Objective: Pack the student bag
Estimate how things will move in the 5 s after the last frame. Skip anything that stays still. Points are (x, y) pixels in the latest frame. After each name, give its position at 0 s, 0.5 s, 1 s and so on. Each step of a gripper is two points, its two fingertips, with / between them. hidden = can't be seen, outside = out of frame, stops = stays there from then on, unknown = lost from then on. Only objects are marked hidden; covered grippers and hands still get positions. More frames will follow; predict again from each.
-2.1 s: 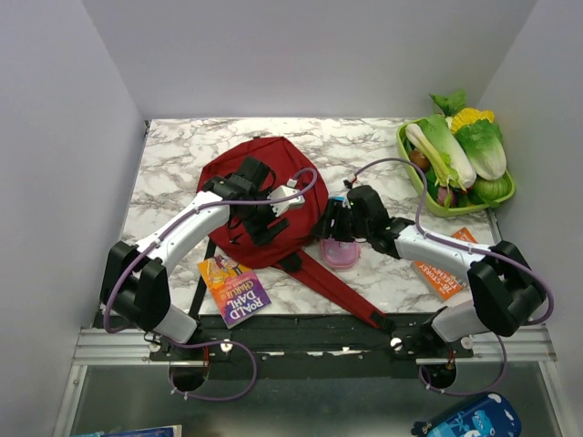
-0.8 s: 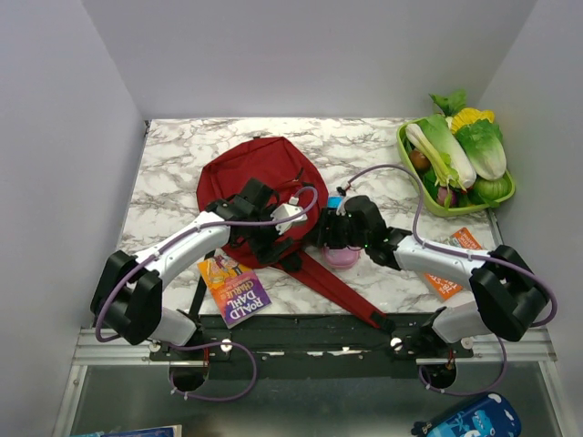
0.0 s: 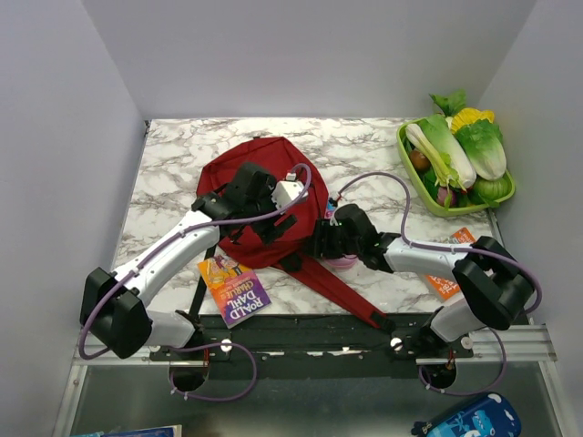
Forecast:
red backpack: (262, 202) (262, 202) (262, 202) (262, 202) (262, 202) (262, 202) (262, 202) (262, 202) (245, 190) (230, 190) (212, 194)
robot's left gripper: (268, 211)/(282, 234) (259, 239)/(270, 262) (269, 206)/(282, 228) (254, 230)/(267, 250) (257, 236)/(270, 257) (258, 229)/(270, 247) (260, 224)/(260, 224) (241, 191)/(241, 191) (209, 158)/(209, 158) (186, 149)/(186, 149) (164, 163)/(164, 163)
robot's right gripper: (302, 250)/(315, 250) (304, 248)/(317, 248) (301, 231)/(311, 231) (299, 237)/(309, 237) (299, 240)/(308, 240) (295, 249)/(304, 248) (296, 250)/(305, 249) (312, 234)/(327, 234) (314, 241)/(328, 243) (289, 231)/(308, 228) (269, 233)/(288, 227)

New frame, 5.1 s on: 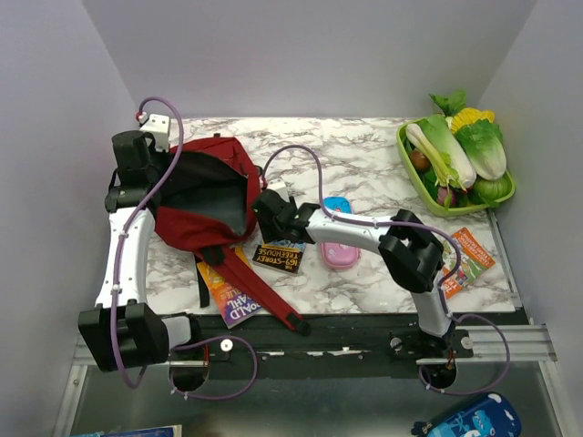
red backpack: (208, 195) (200, 198) (201, 197) (204, 197) (205, 197) (206, 197) (208, 197) (210, 197) (214, 196) (222, 199) (229, 213)
black and blue 169-Storey Treehouse book: (283, 239) (283, 239) (287, 240) (294, 243) (295, 243) (301, 244) (317, 249) (322, 252) (303, 242) (270, 235) (267, 243)
pink and blue pencil case: (339, 233) (338, 233) (339, 233) (340, 233) (341, 233) (344, 233) (354, 234) (361, 233) stops
robot's left gripper: (156, 164)/(156, 164) (159, 168)/(159, 168) (167, 170)/(167, 170) (170, 171)/(170, 171) (174, 173)/(174, 173) (175, 176)/(175, 176) (176, 176)/(176, 176) (178, 179)/(178, 179) (193, 181)/(193, 181) (216, 187)/(216, 187) (232, 209)/(232, 209)
robot's right gripper: (268, 234)/(287, 227) (252, 233)/(272, 225) (270, 239)/(288, 231) (273, 240)/(294, 231) (269, 239)/(290, 230) (282, 242)/(295, 238) (294, 249)/(304, 245) (306, 246)/(306, 246) (293, 215)/(293, 215) (274, 223)/(274, 223) (267, 228)/(267, 228)

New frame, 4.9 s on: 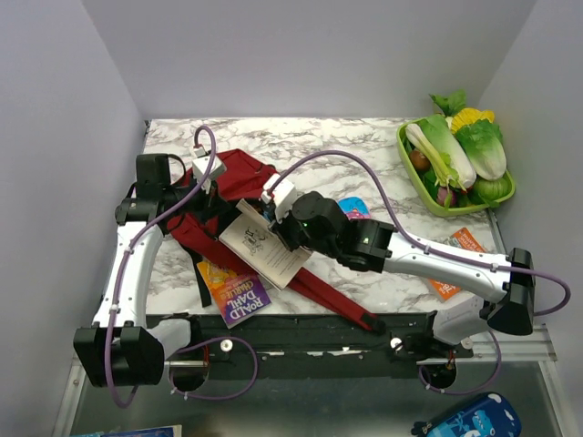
black and blue 169-Storey Treehouse book: (267, 242) (266, 243) (259, 241) (257, 241) (254, 239) (248, 234) (243, 231) stops
purple and orange Roald Dahl book: (234, 289) (234, 289) (234, 289) (234, 289) (234, 289) (234, 289) (234, 289) (234, 289) (237, 285) (240, 280) (245, 279)
robot's right gripper: (270, 225)/(270, 225) (269, 246)/(269, 246) (235, 231)/(242, 221) (274, 234)/(274, 234) (283, 258)/(283, 258) (259, 258)/(259, 258) (260, 243)/(268, 237) (227, 312)/(240, 284) (214, 314)/(227, 285) (224, 308)/(231, 292) (250, 301)/(255, 290)

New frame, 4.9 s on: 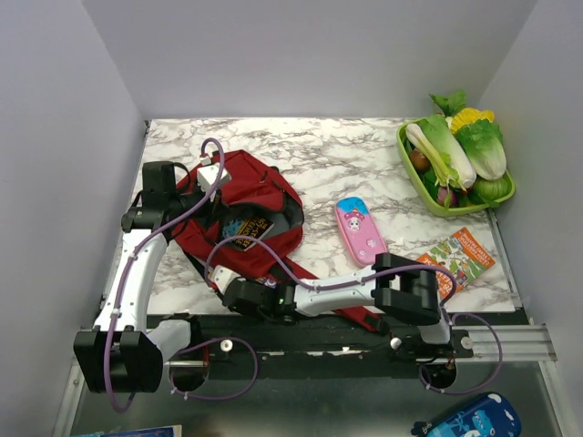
purple and orange Roald Dahl book: (242, 277) (255, 294) (253, 310) (252, 317) (252, 308) (252, 300) (258, 284) (263, 279) hidden (276, 288) (280, 258)
robot's right gripper: (245, 302)/(250, 290) (266, 265)/(266, 265) (266, 264)/(269, 259) (264, 331)/(272, 299) (245, 337)/(254, 306) (243, 328)/(254, 302) (252, 292)/(255, 285) (252, 294)/(261, 281) (274, 289)/(274, 289) (279, 283)/(279, 283) (283, 259)/(283, 259)

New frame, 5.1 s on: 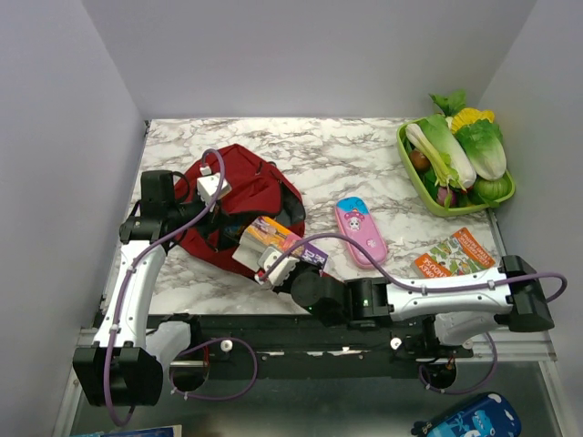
purple and orange Roald Dahl book: (281, 250) (274, 251) (265, 249) (251, 240) (247, 247) (245, 245) (241, 241) (239, 237) (236, 234) stops
robot's left gripper: (231, 217)/(231, 217) (235, 228)/(235, 228) (236, 228)/(236, 228) (231, 219)/(231, 219) (235, 226)/(235, 226) stops
robot's right gripper: (283, 252)/(283, 252) (270, 251)/(270, 251) (254, 256)/(254, 256) (234, 254)/(249, 230) (278, 257)/(278, 257) (270, 262)/(270, 262) (247, 240)/(247, 240) (250, 242)/(250, 242) (263, 247)/(263, 247) (259, 249)/(259, 249) (243, 235)/(243, 235)

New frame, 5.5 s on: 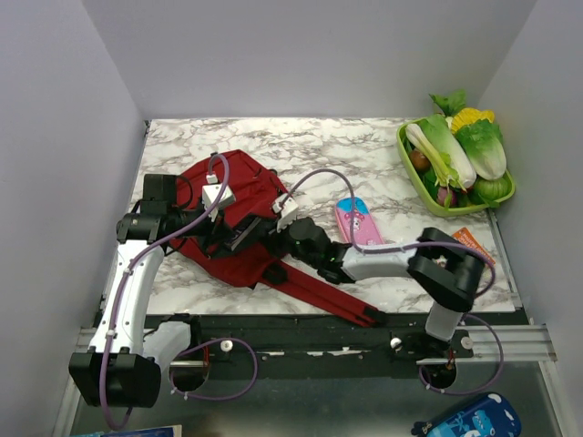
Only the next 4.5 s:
pink and blue pencil case: (361, 232) (361, 232) (361, 232) (361, 232) (361, 232) (357, 231) (340, 225) (340, 225) (338, 224) (332, 222)
orange 78-Storey Treehouse book: (454, 264) (454, 264) (454, 264) (455, 265) (451, 267) (422, 265) (381, 257) stops
robot's right gripper: (259, 237)/(267, 232) (362, 207)/(388, 215) (410, 246)/(436, 261) (420, 256)/(437, 264) (424, 261)/(424, 261) (387, 261)/(387, 261) (355, 255)/(374, 256) (361, 244)/(381, 244) (358, 239)/(376, 238) (352, 244)/(372, 242)

